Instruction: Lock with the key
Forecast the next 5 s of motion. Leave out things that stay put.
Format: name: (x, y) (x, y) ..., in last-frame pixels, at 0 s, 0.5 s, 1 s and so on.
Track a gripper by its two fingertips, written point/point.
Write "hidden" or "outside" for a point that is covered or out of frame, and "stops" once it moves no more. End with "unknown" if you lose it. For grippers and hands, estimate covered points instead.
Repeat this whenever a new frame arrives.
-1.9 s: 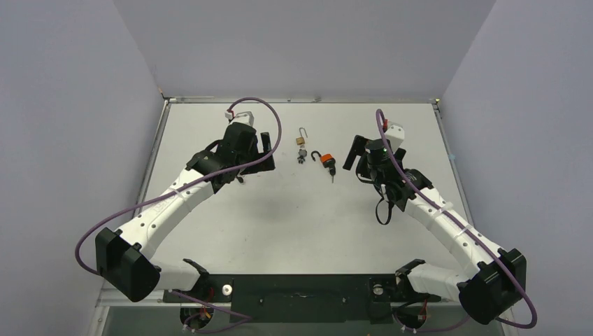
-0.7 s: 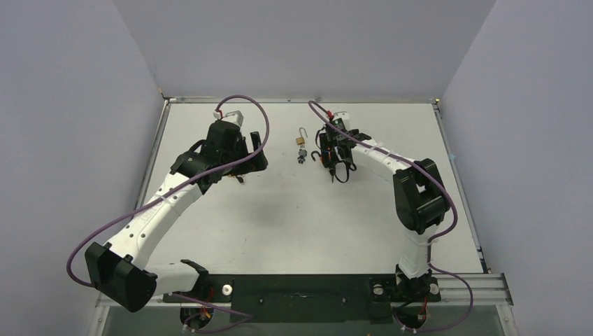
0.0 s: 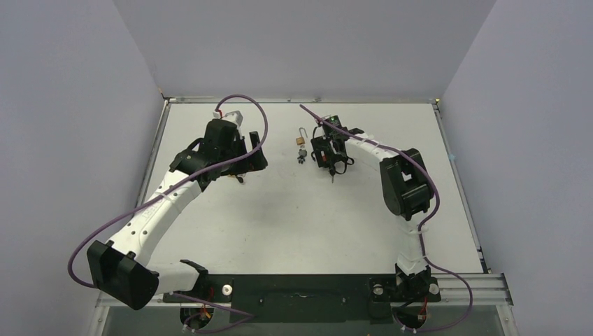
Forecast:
orange padlock: (325, 160) (324, 160) (321, 156) (310, 171) (309, 180) (312, 187) (314, 192) (314, 193) (311, 179) (305, 149) (302, 140)
black-headed keys: (332, 173) (332, 173) (330, 175) (329, 189) (330, 199) (331, 206) (331, 214) (330, 214) (323, 198) (324, 173) hidden
robot's left gripper: (242, 166)/(265, 162) (244, 168)/(267, 163) (253, 168)/(273, 165) (267, 147)/(281, 154) (281, 156)/(285, 168) (298, 177)/(297, 188) (300, 181)/(300, 191) (302, 186)/(302, 190) (304, 179)/(304, 179) (295, 139)/(296, 139) (293, 133)/(293, 133)
robot's right gripper: (323, 164)/(340, 159) (322, 164)/(333, 160) (324, 165)/(333, 163) (307, 176)/(316, 171) (308, 195)/(313, 189) (310, 199)/(314, 192) (313, 200)/(317, 193) (312, 200)/(316, 193) (313, 186)/(330, 172) (310, 151)/(323, 135) (298, 144)/(301, 135)

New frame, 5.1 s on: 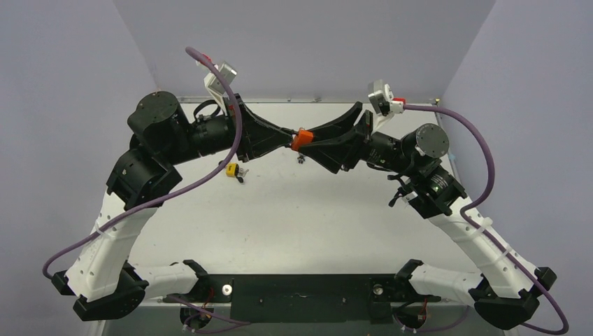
orange padlock: (301, 140) (300, 143) (304, 150) (308, 157) (309, 159) (309, 161) (308, 160) (307, 157) (307, 157) (308, 160) (310, 161)
black-headed keys: hidden hidden hidden (329, 177) (330, 179) (333, 180) (337, 181) (334, 177) (332, 179) (323, 187) (318, 193)
robot's left gripper: (292, 134)/(292, 134) (291, 136)/(291, 136) (290, 138)/(291, 139) (284, 143)/(287, 148) (284, 149)/(286, 154) (287, 152)/(289, 155) (291, 155)/(291, 155) (293, 152)/(293, 152) (296, 150)/(296, 150) (300, 149)/(300, 149) (320, 149)/(320, 149)
robot's right gripper: (299, 146)/(301, 137) (300, 150)/(301, 142) (301, 151)/(301, 146) (312, 159)/(312, 154) (312, 162)/(312, 157) (312, 162)/(312, 158) (311, 163)/(312, 158) (309, 158)/(309, 154) (306, 156)/(307, 152) (306, 157)/(306, 152) (297, 173)/(297, 169)

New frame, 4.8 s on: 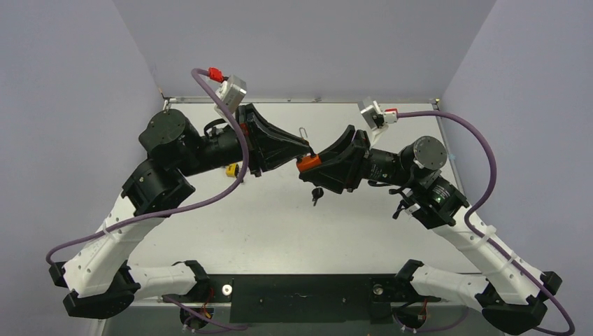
orange padlock: (309, 162) (314, 159) (319, 153) (327, 148) (331, 154) (311, 142) (305, 154) (306, 179) (306, 186) stops
black-headed keys: (317, 193) (322, 191) (335, 183) (347, 162) (352, 150) (318, 124) (317, 137) (326, 165) (328, 174) (328, 174) hidden
robot's left gripper: (315, 148)/(315, 148) (319, 145)/(319, 145) (317, 141)/(317, 141) (318, 150)/(318, 150) (326, 172)/(326, 172) (310, 164)/(310, 164) (297, 174)/(297, 174) (295, 203)/(295, 203) stops
robot's right gripper: (298, 170)/(298, 166) (308, 167)/(308, 164) (312, 159)/(313, 156) (322, 133)/(322, 130) (318, 117)/(318, 117) (324, 121)/(332, 111) (341, 132)/(342, 109) (320, 168)/(312, 141) (315, 192)/(309, 168) (310, 194)/(305, 174) (308, 187)/(307, 182)

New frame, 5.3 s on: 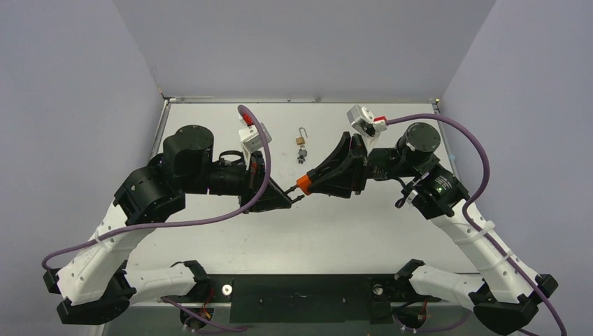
orange padlock: (305, 185) (298, 191) (292, 188) (290, 187) (290, 180) (290, 170) (292, 161) (296, 155) (296, 153) (300, 178) (302, 189)
black-headed keys: hidden hidden hidden hidden hidden hidden hidden hidden (314, 142) (319, 172) (322, 186)
robot's left gripper: (292, 201)/(292, 201) (286, 205)/(286, 205) (282, 201)/(282, 201) (283, 200)/(283, 200) (286, 191)/(286, 191) (288, 181)/(288, 181) (293, 171)/(293, 171) (295, 167)/(296, 168) (290, 165)/(290, 165) (289, 188)/(289, 188) (290, 198)/(290, 199)
robot's right gripper: (308, 186)/(307, 181) (301, 195)/(300, 190) (294, 192)/(295, 187) (289, 190)/(290, 185) (287, 184)/(287, 178) (285, 175)/(287, 170) (287, 167)/(289, 161) (291, 159)/(293, 154) (312, 168)/(320, 153) (330, 171)/(328, 154) (320, 183)/(319, 170)

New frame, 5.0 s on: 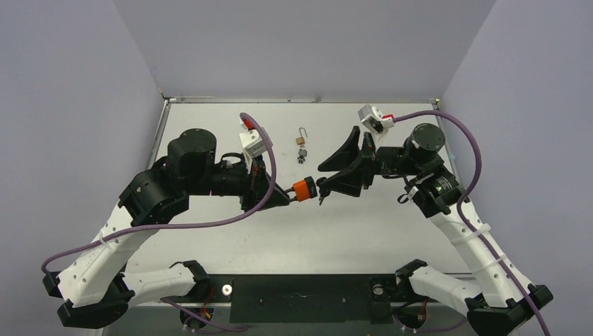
orange padlock: (302, 190) (301, 187) (308, 173) (327, 144) (351, 159) (357, 166) (358, 170) stops
black-headed keys: (322, 187) (326, 187) (341, 171) (368, 138) (374, 155) (373, 165) (373, 171) (373, 174) hidden hidden hidden
robot's left gripper: (290, 198)/(290, 199) (289, 199)/(289, 199) (283, 191)/(284, 191) (317, 153)/(318, 153) (347, 165)/(347, 165) (354, 174)/(354, 174) (351, 178)/(355, 177) (341, 165)/(347, 164) (282, 150)/(292, 147) (266, 158)/(276, 155) (262, 158)/(272, 154)
robot's right gripper: (320, 183)/(318, 171) (316, 185)/(316, 184) (334, 167)/(335, 166) (364, 132)/(365, 132) (375, 148)/(376, 148) (375, 164)/(376, 165) (369, 165)/(380, 171) (353, 156)/(367, 162) (308, 148)/(323, 151) (303, 148)/(315, 149) (302, 155)/(307, 155)

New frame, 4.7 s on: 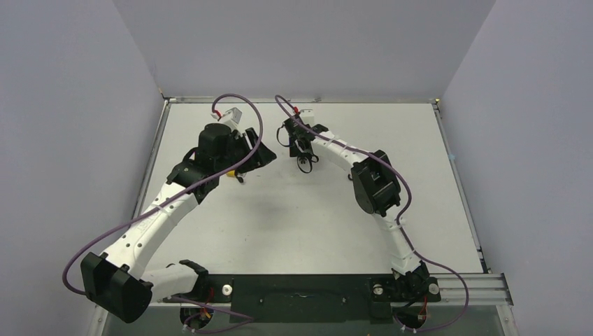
small keys with grey charm: (302, 157) (304, 159) (313, 193) (312, 194) (313, 196) (314, 194) (310, 188) (306, 183) (314, 193) (320, 208) (316, 209)
robot's left gripper: (263, 158)/(274, 155) (262, 158)/(272, 155) (264, 173)/(274, 169) (268, 180)/(278, 175) (268, 178)/(278, 174) (267, 176)/(277, 171) (265, 175)/(276, 171) (275, 168)/(285, 167) (290, 134)/(295, 142) (295, 152)/(293, 163) (299, 163)/(296, 173)
robot's right gripper: (300, 153)/(312, 153) (303, 156)/(305, 156) (313, 193)/(315, 193) (316, 200)/(330, 200) (307, 179)/(318, 181) (308, 177)/(315, 179) (310, 178)/(315, 179) (307, 175)/(312, 175) (315, 184)/(319, 182) (318, 200)/(320, 196) (315, 198)/(317, 194)

